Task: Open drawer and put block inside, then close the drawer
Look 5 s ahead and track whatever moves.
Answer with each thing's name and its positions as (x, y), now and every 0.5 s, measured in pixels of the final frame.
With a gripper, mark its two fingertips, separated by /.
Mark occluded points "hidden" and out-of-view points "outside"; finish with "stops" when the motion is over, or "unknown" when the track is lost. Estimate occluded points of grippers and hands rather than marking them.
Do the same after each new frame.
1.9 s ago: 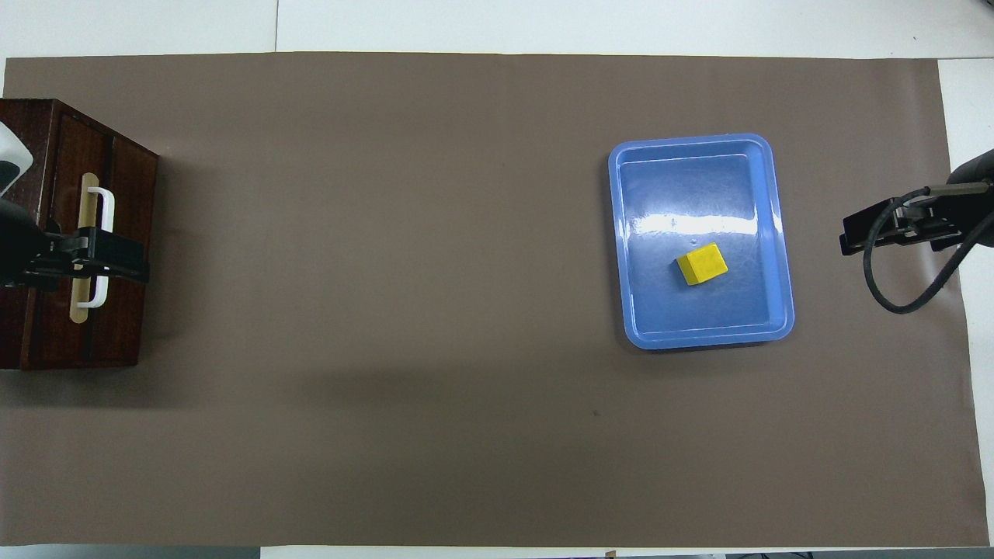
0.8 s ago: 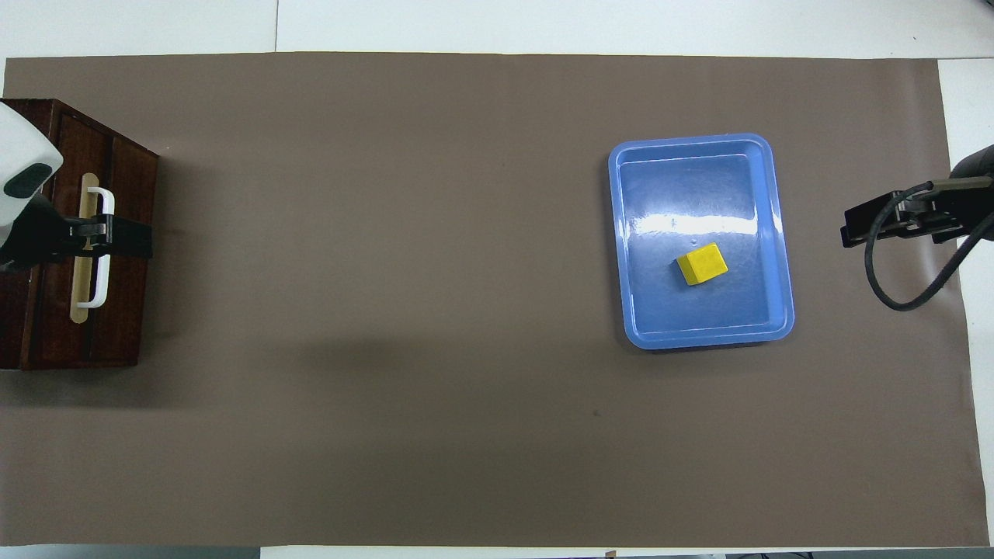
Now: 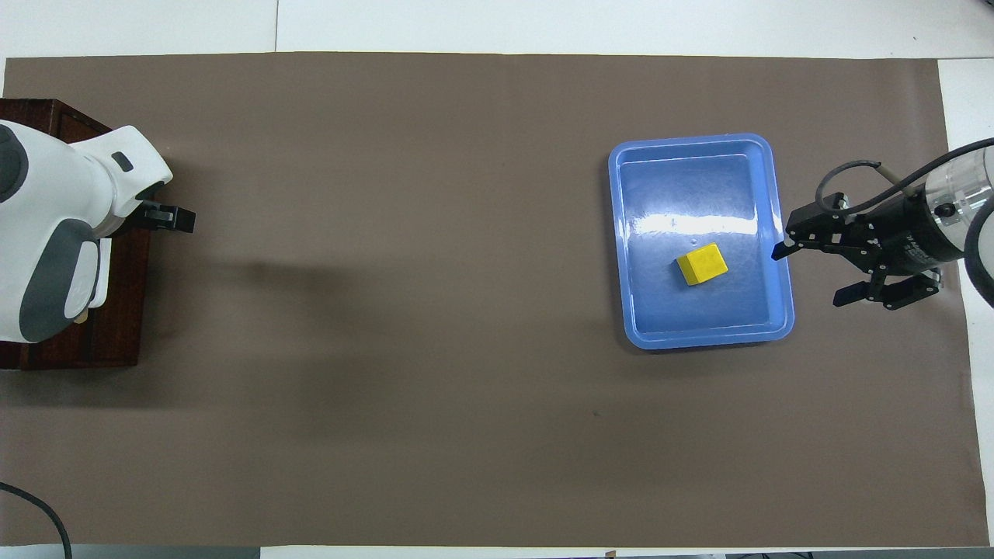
yellow block: (702, 264) (702, 264) (702, 264) (700, 265) (699, 266) (698, 265) (697, 264) (692, 261) (690, 255) (673, 223) (573, 190)
wooden drawer with white handle: (71, 247) (74, 247) (106, 246) (129, 247) stops
robot's left gripper: (174, 221)/(102, 210) (164, 218)/(94, 208) (230, 217)/(164, 213) (301, 231)/(237, 231) (291, 216)/(218, 234) (369, 241)/(321, 302) (391, 256)/(383, 324) (384, 256)/(390, 321) (377, 251)/(387, 315) (368, 244)/(380, 308) (366, 242)/(378, 305)
robot's right gripper: (833, 296)/(776, 254) (781, 302)/(745, 250) (753, 292)/(722, 243) (738, 286)/(709, 239) (741, 268)/(713, 220) (717, 270)/(687, 224) (720, 273)/(690, 227) (714, 272)/(688, 232) (704, 268)/(687, 241) (678, 221)/(665, 188) (548, 201)/(542, 165)

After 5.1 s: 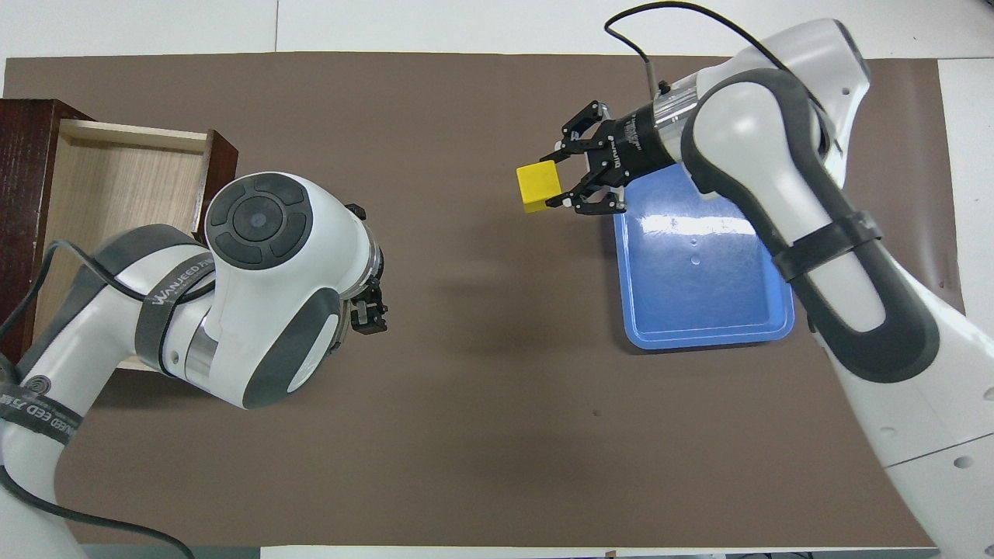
yellow block: (539, 185) (478, 192) (469, 191) (468, 190) (467, 189) (467, 191) (427, 193) (226, 197) (128, 216) (131, 252) (138, 260)
robot's left gripper: (367, 240)/(379, 304) (405, 204)/(416, 265) (434, 187)/(446, 248) (443, 176)/(456, 239) (456, 176)/(467, 228) (456, 180)/(464, 217) (406, 176)/(414, 214) (214, 176)/(207, 218) (140, 201)/(128, 239) (127, 237)/(118, 273) (142, 241)/(134, 277)
robot's right gripper: (520, 206)/(514, 169) (489, 210)/(482, 172) (477, 209)/(472, 171) (478, 209)/(472, 170) (477, 209)/(472, 171) (477, 211)/(471, 173) (505, 201)/(501, 135) (597, 196)/(584, 128) (740, 225)/(688, 177) (865, 195)/(793, 197) (964, 255)/(875, 261)

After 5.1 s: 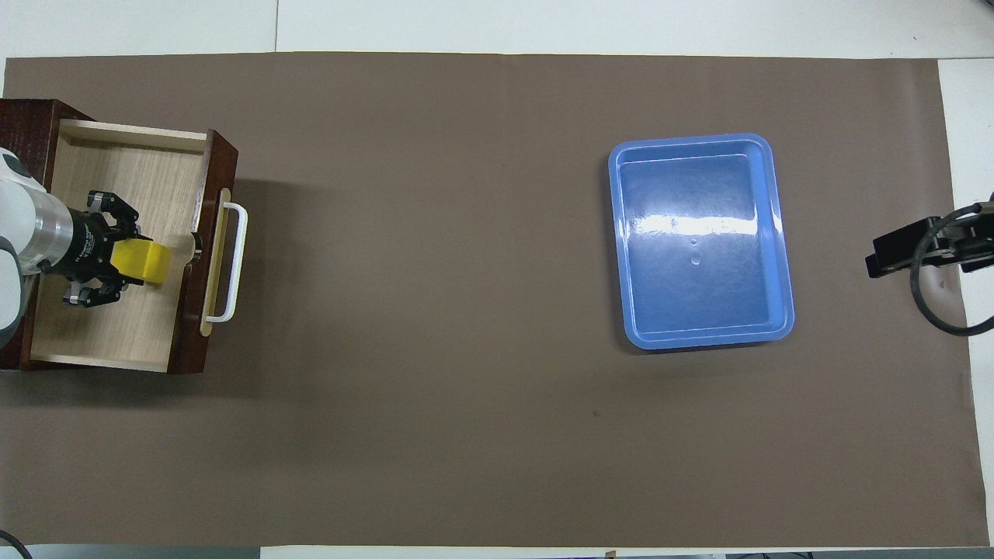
wooden drawer with white handle: (134, 248) (134, 248) (133, 248) (124, 247) (97, 246) (71, 247) stops
robot's left gripper: (142, 242)/(134, 277) (180, 199)/(166, 266) (218, 215)/(204, 278) (205, 212)/(190, 275) (148, 204)/(134, 268) (71, 208)/(54, 272) (89, 200)/(61, 264) (163, 246)/(88, 279) (187, 272)/(110, 292) (199, 280)/(120, 295) (193, 283)/(113, 297)

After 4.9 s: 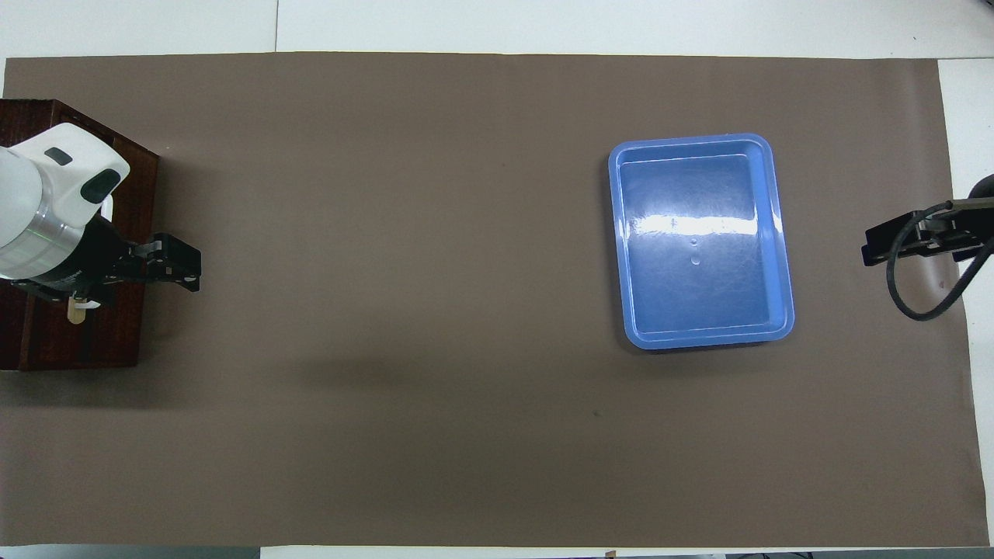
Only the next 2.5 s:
robot's left gripper: (191, 282)/(112, 296) (178, 287)/(95, 299) (166, 279)/(82, 292) stops

